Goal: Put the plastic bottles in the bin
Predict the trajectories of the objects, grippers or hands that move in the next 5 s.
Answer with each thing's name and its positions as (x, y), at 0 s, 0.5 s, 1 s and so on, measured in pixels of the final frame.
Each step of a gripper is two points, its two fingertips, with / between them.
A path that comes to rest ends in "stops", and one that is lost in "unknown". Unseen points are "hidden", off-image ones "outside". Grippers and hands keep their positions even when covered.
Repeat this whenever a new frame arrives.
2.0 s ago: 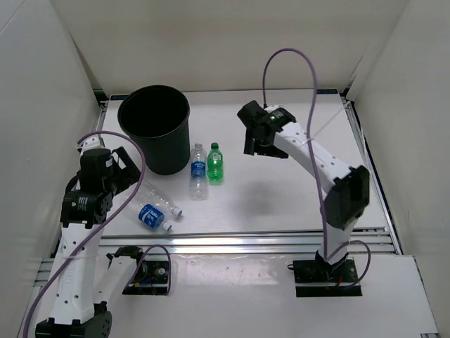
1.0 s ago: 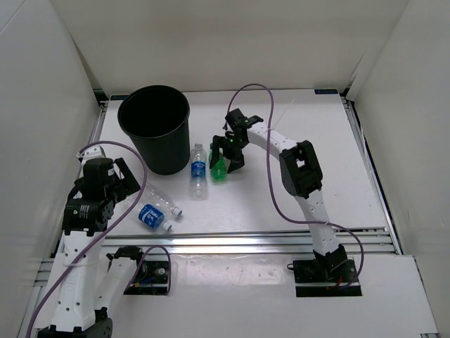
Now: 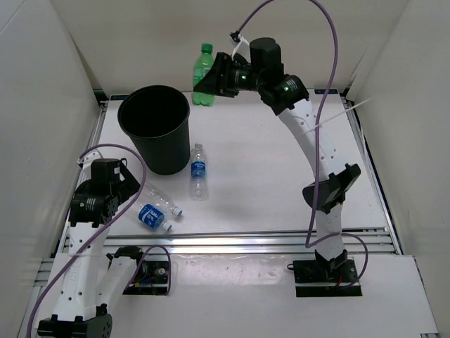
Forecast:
green plastic bottle: (204, 75) (172, 77) hidden hidden hidden hidden hidden hidden hidden hidden hidden
clear bottle with blue label: (198, 172) (198, 172) (198, 172) (198, 172) (197, 173) (195, 150) (193, 86) (182, 79) (172, 102) (165, 118) (165, 118)
clear bottle with blue label: (147, 213) (147, 213) (147, 213) (147, 213) (147, 213) (147, 213) (147, 213) (146, 215) (143, 219) (138, 210) (125, 134)
robot's left gripper: (108, 201)/(132, 184) (108, 204)/(133, 188) (118, 215)/(138, 195) (127, 225)/(143, 203) (125, 222)/(140, 200) (126, 222)/(142, 201) (131, 228)/(146, 207) (133, 227)/(150, 207) (135, 226)/(150, 206) (135, 225)/(145, 209) (114, 134)/(124, 115)
robot's right gripper: (194, 89)/(204, 91) (150, 102)/(166, 106) (240, 66)/(255, 76) (213, 171)/(232, 178) (197, 167)/(214, 174) (194, 177)/(202, 181) (215, 121)/(224, 125) (164, 91)/(185, 85) outside (224, 63)/(256, 56) (221, 88)/(254, 77)

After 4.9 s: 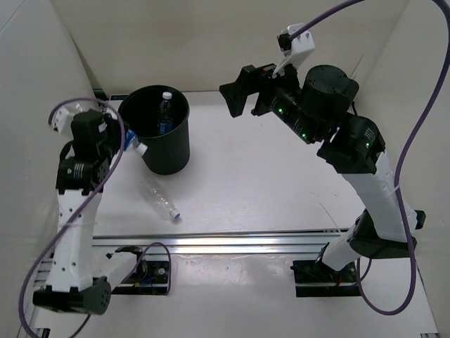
clear bottle with blue label: (165, 118) (165, 118) (162, 149) (160, 168) (157, 142) (134, 111) (132, 111) hidden (131, 111) stops
clear bottle with blue label: (122, 136) (149, 121) (141, 150) (136, 168) (138, 153) hidden hidden hidden hidden hidden hidden
clear unlabelled bottle: (158, 198) (155, 201) (144, 213) (138, 223) (147, 226) (152, 222) (151, 213) (142, 205) (136, 202) (141, 204) (139, 204)
black bin: (155, 129) (155, 129) (149, 146) (143, 155) (140, 130) (120, 126) stops
robot's left gripper: (113, 140)/(123, 121) (131, 116)/(150, 96) (134, 184)/(147, 162) (136, 156)/(150, 135) (133, 120)/(142, 96) (127, 112)/(137, 89) (132, 121)/(137, 93) (158, 165)/(169, 139) (162, 171)/(189, 168) (126, 178)/(152, 183) (134, 187)/(159, 190)
robot's right gripper: (222, 87)/(254, 77) (232, 96)/(265, 86) (244, 104)/(277, 94) (242, 105)/(275, 95) (244, 104)/(277, 93) (243, 104)/(276, 93) (235, 109)/(268, 97) (232, 119)/(263, 107) (242, 116)/(272, 110) (243, 116)/(270, 112) (246, 119)/(274, 115)

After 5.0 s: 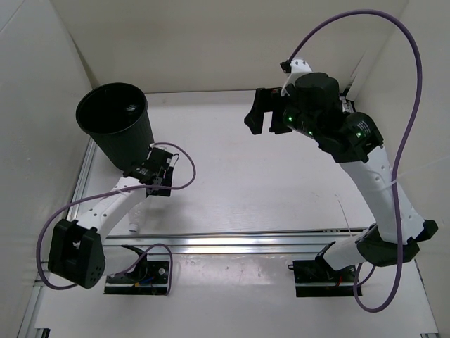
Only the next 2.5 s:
clear unlabelled bottle: (139, 204) (136, 204) (139, 201) (185, 188) hidden hidden
robot's left gripper: (134, 188)/(159, 190) (129, 191)/(153, 193) (132, 196)/(146, 195) (194, 145)/(211, 147) (84, 65)/(104, 53) (76, 86)/(105, 67)
robot's right gripper: (246, 119)/(274, 115) (250, 116)/(279, 111) (252, 112)/(281, 107) (250, 121)/(279, 118) (254, 125)/(282, 122) (269, 131)/(297, 130)

